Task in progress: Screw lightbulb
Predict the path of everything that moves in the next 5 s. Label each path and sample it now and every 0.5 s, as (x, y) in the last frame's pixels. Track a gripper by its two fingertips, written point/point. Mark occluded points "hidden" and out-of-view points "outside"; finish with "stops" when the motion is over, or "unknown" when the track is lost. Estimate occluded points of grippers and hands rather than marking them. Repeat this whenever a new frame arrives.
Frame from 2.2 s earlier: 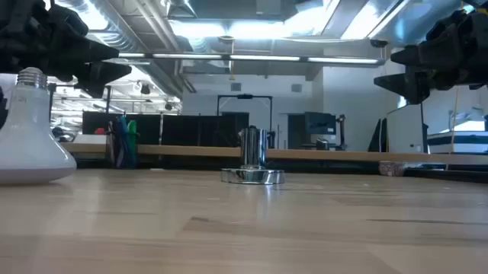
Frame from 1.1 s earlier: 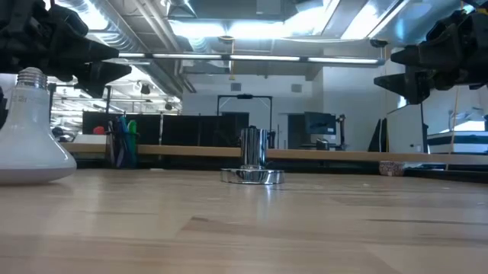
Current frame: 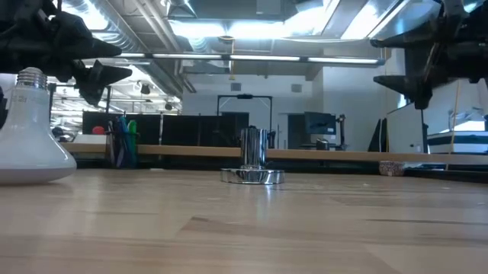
white lightbulb: (30, 132) (30, 132) (30, 132) (30, 132) (30, 132) (30, 132) (28, 132) (17, 131) (69, 94) (156, 80) (171, 77)
robot's left gripper: (131, 73)/(122, 55) (131, 72)/(122, 57) (131, 72)/(122, 57) (132, 72)/(123, 57) (132, 72)/(123, 57) (132, 72)/(123, 57) (132, 72)/(123, 57) (132, 69)/(123, 55) (132, 68)/(123, 51) (131, 68)/(125, 44) (124, 80)/(123, 52)
robot's right gripper: (378, 43)/(373, 78) (346, 14)/(339, 55) (233, 19)/(232, 59) (83, 37)/(110, 72) (19, 83)/(63, 109) outside/(48, 131) (4, 108)/(38, 119) outside/(21, 127) (35, 94)/(56, 94) (170, 84)/(169, 72) (164, 81)/(158, 68)

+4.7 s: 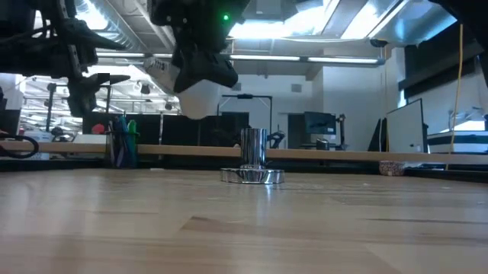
white lightbulb: (189, 87) (159, 71) (159, 71) (155, 68) (156, 68) (161, 67) (178, 52) (205, 16) hidden hidden hidden
robot's left gripper: (129, 77)/(125, 51) (125, 83)/(124, 55) (132, 72)/(130, 41) (143, 72)/(141, 42) (147, 80)/(146, 50) (151, 74)/(150, 56) (157, 68)/(156, 52) (183, 14)/(181, 0) (221, 1)/outside outside outside
robot's right gripper: (177, 89)/(173, 77) (153, 72)/(147, 58) (149, 72)/(143, 58) (143, 71)/(137, 56) (143, 74)/(134, 59) (158, 75)/(149, 55) (221, 32)/(213, 22) (302, 30)/(295, 32) outside/(287, 21) outside outside

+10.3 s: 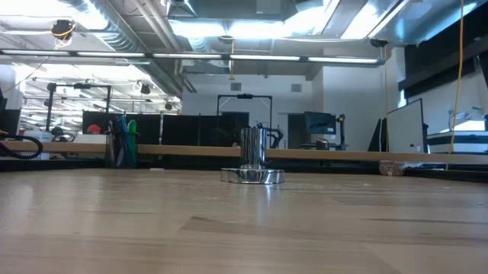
chrome lamp base with socket: (252, 159) (252, 159) (252, 159) (252, 159) (252, 159) (252, 158) (257, 138) (240, 32) (234, 14) (232, 5) (231, 4)
robot's left gripper: outside (222, 17)/outside (228, 92)/(234, 80) (230, 152)/(240, 148) (245, 148)/(253, 151) (255, 161)/(266, 161) (266, 151)/(274, 150) (260, 38)/(258, 25) (256, 13)/outside outside outside

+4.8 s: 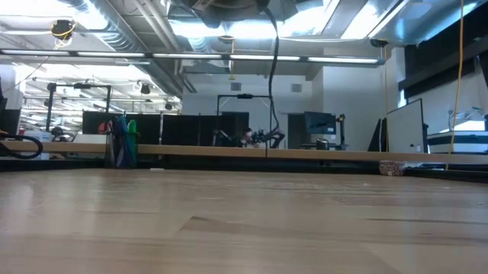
chrome lamp base with socket: (231, 2) (231, 8) (232, 14) (233, 18) (232, 14) (232, 11) hidden hidden hidden (228, 3) (227, 1)
robot's left gripper: outside (246, 3)/outside (246, 17)/(248, 6) (249, 13)/(254, 1) (249, 14)/(253, 3) (248, 11)/outside outside outside outside outside outside

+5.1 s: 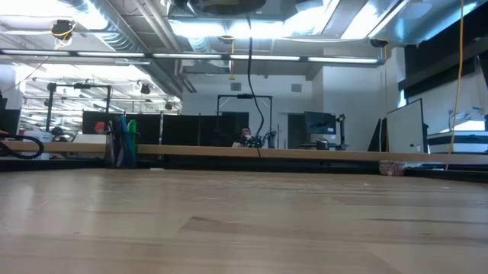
chrome lamp base with socket: (227, 0) hidden hidden hidden hidden hidden (240, 10) hidden hidden hidden (236, 8)
robot's left gripper: outside outside outside outside outside outside (249, 2)/outside outside outside outside (251, 7)/outside

